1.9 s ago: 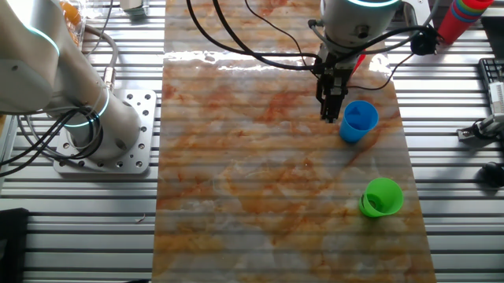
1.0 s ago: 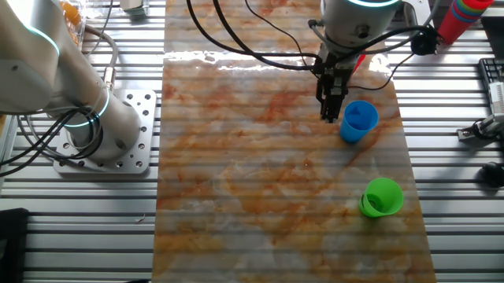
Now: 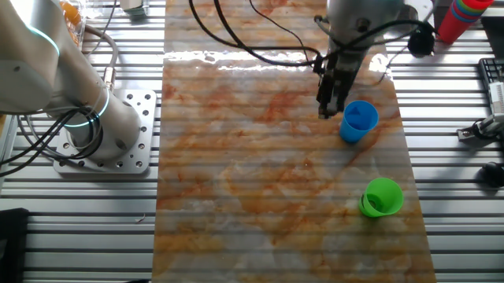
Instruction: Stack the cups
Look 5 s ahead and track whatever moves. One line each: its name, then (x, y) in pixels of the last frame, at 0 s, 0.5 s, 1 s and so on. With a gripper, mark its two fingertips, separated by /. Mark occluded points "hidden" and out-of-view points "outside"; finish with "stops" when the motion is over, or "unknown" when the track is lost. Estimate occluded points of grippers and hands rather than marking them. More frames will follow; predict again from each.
gripper: (324, 106)/(323, 119) (332, 126)/(332, 126) (341, 125)/(341, 125) (354, 128)/(354, 128) (353, 140)/(353, 140) (352, 143)/(352, 143) (352, 144)/(352, 144) (352, 144)/(352, 144) (353, 144)/(353, 144) (352, 144)/(352, 144) (355, 173)/(355, 173)

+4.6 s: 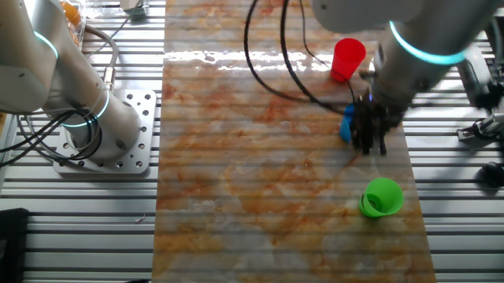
gripper: (353, 147)/(353, 147) (356, 176)/(356, 176) (354, 175)/(357, 183) (355, 176)/(360, 183) (357, 182)/(363, 189) (356, 183)/(363, 190) (358, 183)/(364, 189) (355, 180)/(362, 186) (357, 179)/(362, 186) (359, 181)/(364, 188) (357, 177)/(361, 185)

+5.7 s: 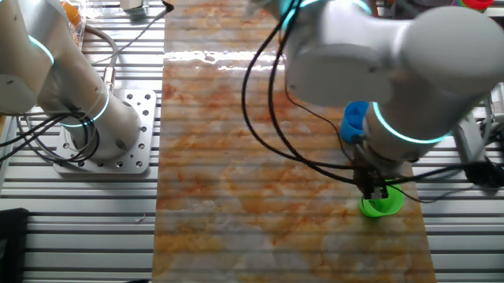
green plastic cup: (381, 197) (381, 197) (381, 197) (381, 197) (381, 197) (381, 197) (381, 195) (381, 194) (383, 183) (384, 168) (381, 164)
gripper: (358, 181)/(359, 182) (384, 183)/(385, 188) (387, 171)/(389, 180) (391, 169)/(393, 178) (385, 175)/(387, 184) (382, 175)/(384, 184) (379, 177)/(381, 185) (381, 180)/(381, 181) (382, 169)/(382, 169) (378, 146)/(378, 146) (379, 146)/(379, 147)

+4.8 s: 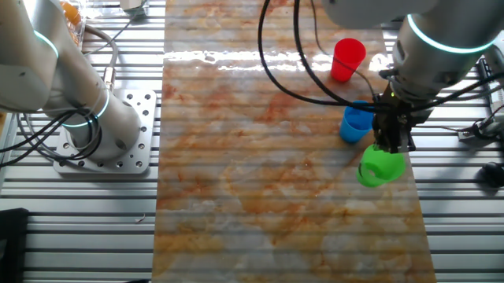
green plastic cup: (381, 164) (381, 164) (387, 142) (385, 113) (387, 95) (384, 97) (381, 99) (377, 101) (369, 108) (363, 115) (363, 116)
gripper: (378, 146)/(378, 146) (379, 146)/(380, 146) (384, 126)/(384, 126) (384, 92)/(384, 93) (386, 74)/(386, 74) (383, 77)/(383, 77) (380, 79)/(380, 80) (378, 79)/(378, 80) (377, 79)/(378, 83) (379, 61)/(382, 76) (374, 39)/(377, 54)

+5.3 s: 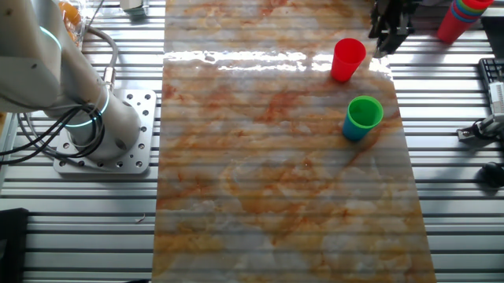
gripper: (372, 38)/(376, 54) (368, 41)/(371, 57) (368, 39)/(371, 55) (367, 44)/(368, 51) (365, 44)/(367, 52) (371, 37)/(375, 51) (363, 44)/(366, 59) (356, 51)/(358, 64) (353, 55)/(356, 69) (355, 62)/(357, 69) (355, 62)/(356, 69)

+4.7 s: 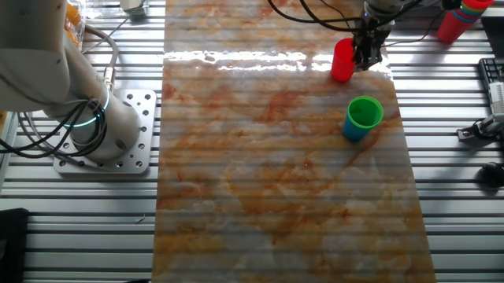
red plastic cup: (347, 60) (351, 55) (355, 49) (358, 44) (363, 53) (367, 62) (370, 65) (371, 65) (370, 71) (371, 80) (372, 89)
gripper: (355, 63)/(356, 69) (355, 63)/(356, 69) (357, 60)/(357, 61) (367, 49)/(367, 49) (376, 67)/(376, 68) (378, 71)/(378, 72) (379, 71)/(379, 71) (379, 71)/(379, 71) (380, 82)/(380, 83) (387, 98)/(387, 98) (383, 102)/(383, 103)

